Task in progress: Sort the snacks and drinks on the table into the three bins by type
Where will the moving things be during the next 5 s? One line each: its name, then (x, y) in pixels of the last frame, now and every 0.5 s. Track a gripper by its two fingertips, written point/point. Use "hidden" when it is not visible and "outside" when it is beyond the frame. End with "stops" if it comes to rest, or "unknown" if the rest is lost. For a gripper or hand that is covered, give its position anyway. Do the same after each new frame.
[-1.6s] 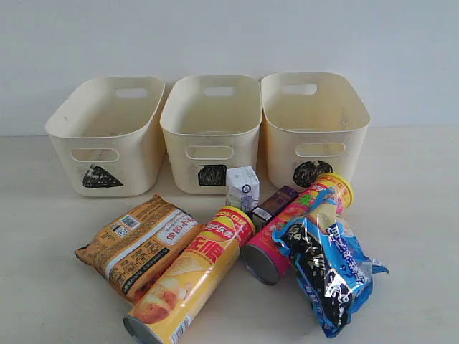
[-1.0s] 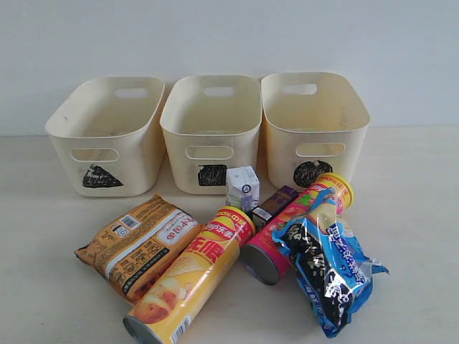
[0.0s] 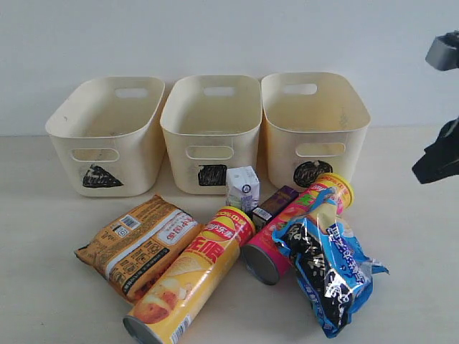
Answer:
blue noodle bag: (328, 262) (328, 262) (328, 262) (328, 262) (325, 265) (320, 269) (322, 257) (327, 223) (322, 141) (324, 86) (326, 65)
robot's right gripper: (417, 169)/(417, 169) (380, 228)/(380, 228) (363, 244)/(378, 229) (349, 252)/(356, 233) (335, 256)/(340, 236) (326, 268)/(325, 261) (334, 260)/(334, 252) (343, 235)/(344, 225) (328, 142)/(336, 142) (365, 49)/(380, 48) (329, 64)/(343, 62)

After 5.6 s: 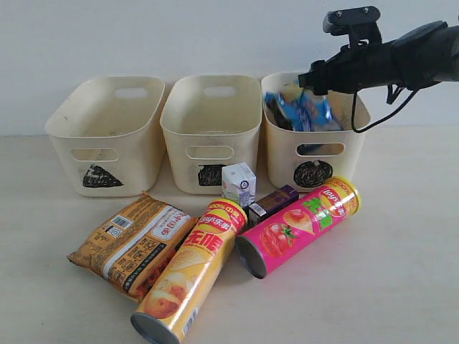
blue noodle bag: (304, 120) (310, 131) (310, 131) (310, 131) (310, 131) hidden (310, 131) stops
yellow chip can: (190, 271) (190, 271) (190, 271) (190, 271) (190, 271) (190, 271) (190, 271) (190, 271) (190, 271) (194, 268) (199, 263)
robot's right gripper: (304, 81)/(334, 75) (300, 67)/(336, 60) (323, 59)/(323, 59) (338, 56)/(339, 56) (295, 93)/(295, 93) (237, 138)/(237, 138) (180, 179)/(180, 179) (139, 210)/(139, 210) (105, 245)/(106, 244) (99, 306)/(123, 240) (122, 295)/(142, 234)

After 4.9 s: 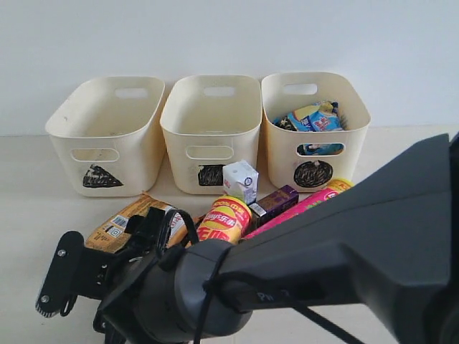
orange noodle bag: (137, 243) (140, 241) (141, 235) (114, 244) (98, 249) (87, 234) (65, 212) (103, 141) (187, 57) (274, 43) (323, 57)
yellow chip can: (199, 265) (202, 257) (198, 257) (198, 257) (199, 259) (210, 264) (211, 264) (206, 264) (201, 266) stops
pink chip can: (299, 229) hidden (300, 230) (298, 228) (303, 231) (313, 237) (315, 238) (307, 233) (298, 228) stops
robot's right gripper: (116, 300)/(137, 237) (122, 285)/(136, 228) (124, 265)/(129, 246) (94, 246)/(95, 245) (81, 234)/(81, 234) (89, 209)/(89, 208) (36, 214)/(36, 214) (74, 80)/(74, 80) outside outside outside

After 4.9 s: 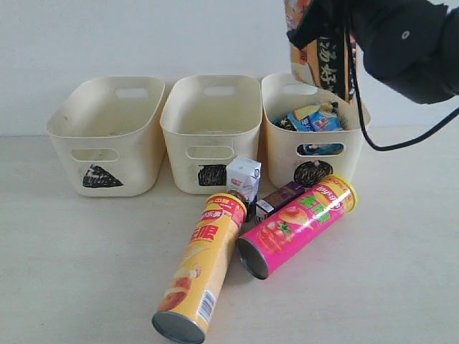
blue noodle bag: (310, 131) (303, 137) stops
orange noodle bag: (321, 43) (328, 112) stops
robot's right gripper: outside (316, 16)/(316, 16) (305, 31)/(305, 31) (280, 108)/(280, 108) (385, 154)/(385, 154) outside outside outside outside outside outside

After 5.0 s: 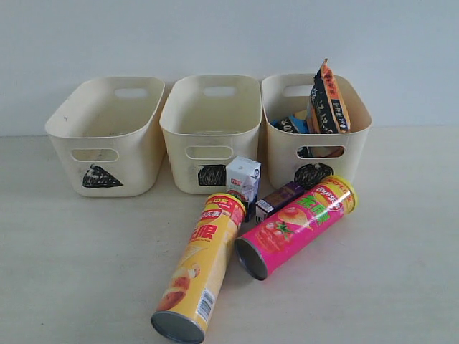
robot's left gripper: outside outside outside outside outside outside outside outside (134, 189)/(138, 191) (165, 213)/(209, 251) (184, 234)/(229, 263)

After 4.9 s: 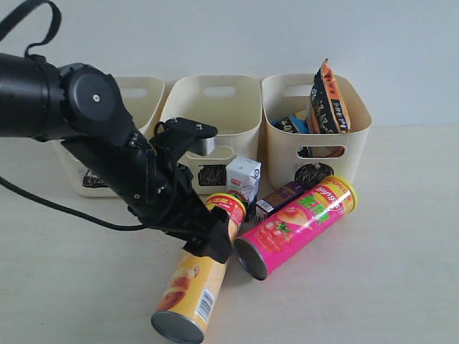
yellow chip can: (200, 267) (200, 267) (195, 267) (186, 269) (164, 254) (139, 208) (126, 160) (113, 113) (103, 79) (114, 130) (121, 145)
pink chip can: (296, 227) (296, 227) (296, 227) (302, 232) (305, 234) (296, 228) stops
robot's left gripper: (182, 227)/(228, 257) (185, 250)/(229, 280) (185, 261)/(228, 289) (186, 273)/(217, 295) (166, 253)/(200, 270) (134, 195)/(171, 213) (62, 72)/(104, 75) (80, 66)/(116, 68) (98, 87)/(131, 89) (89, 89)/(136, 94) (97, 64)/(99, 65)

